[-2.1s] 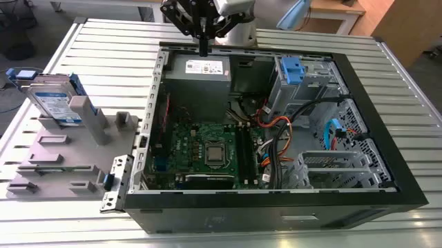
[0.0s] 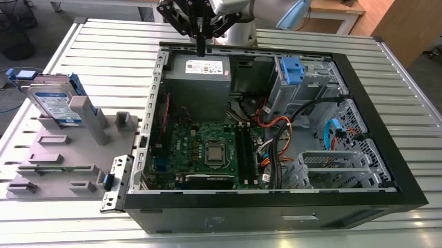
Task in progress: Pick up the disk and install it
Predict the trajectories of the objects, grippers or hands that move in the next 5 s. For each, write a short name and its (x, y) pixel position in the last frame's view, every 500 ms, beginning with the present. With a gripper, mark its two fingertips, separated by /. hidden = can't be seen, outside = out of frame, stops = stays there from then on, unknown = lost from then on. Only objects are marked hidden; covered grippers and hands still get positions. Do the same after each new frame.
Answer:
gripper: (201, 56)/(201, 54) (200, 56)/(200, 54) (199, 56)/(200, 54) (198, 56)/(198, 54) (197, 56)/(197, 54) (197, 56)/(197, 54) (194, 56)/(194, 54) (190, 56)/(191, 54) (187, 56)/(188, 54) (184, 56)/(185, 54) (181, 55)/(182, 54)

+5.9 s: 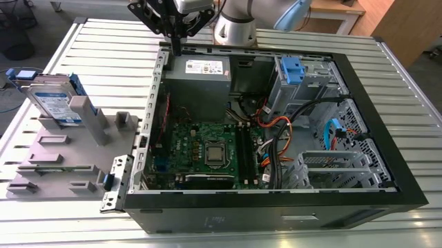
gripper: (176, 55)/(177, 54) (175, 55)/(176, 54) (175, 55)/(176, 54) (173, 55)/(174, 54) (171, 55)/(172, 54) (168, 55)/(169, 54) (167, 55)/(168, 54) (165, 55)/(166, 54) (161, 55)/(162, 54) (154, 55)/(155, 54) (146, 55)/(148, 54)

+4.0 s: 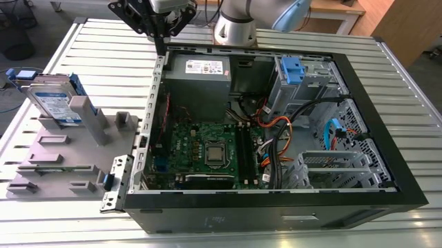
gripper: (161, 55)/(162, 54) (154, 55)/(155, 54) (146, 55)/(148, 54) (139, 55)/(140, 54) (131, 55)/(133, 53) (124, 54)/(126, 53) (117, 54)/(119, 53) (110, 54)/(112, 53) (107, 54)/(109, 53) stops

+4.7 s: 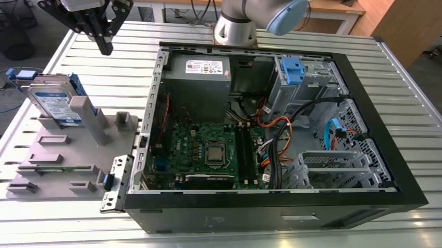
gripper: (106, 54)/(108, 53) (104, 54)/(106, 53) (102, 54)/(105, 53) (102, 54)/(104, 53) (101, 54)/(103, 53) (101, 54)/(103, 53) (97, 54)/(100, 53) (93, 54)/(96, 53) (88, 54)/(91, 53) (83, 55)/(86, 54) (78, 56)/(81, 54)

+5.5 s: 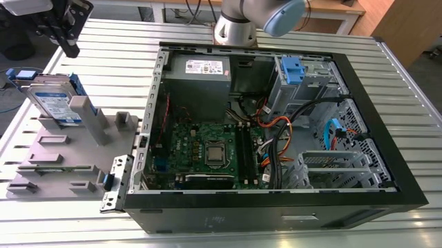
gripper: (72, 57)/(75, 55) (65, 59)/(68, 57) (58, 60)/(62, 59) (53, 62)/(56, 60) (49, 64)/(51, 62) (43, 65)/(47, 63) (41, 67)/(44, 64) (39, 68)/(42, 66) (37, 70)/(41, 67) stops

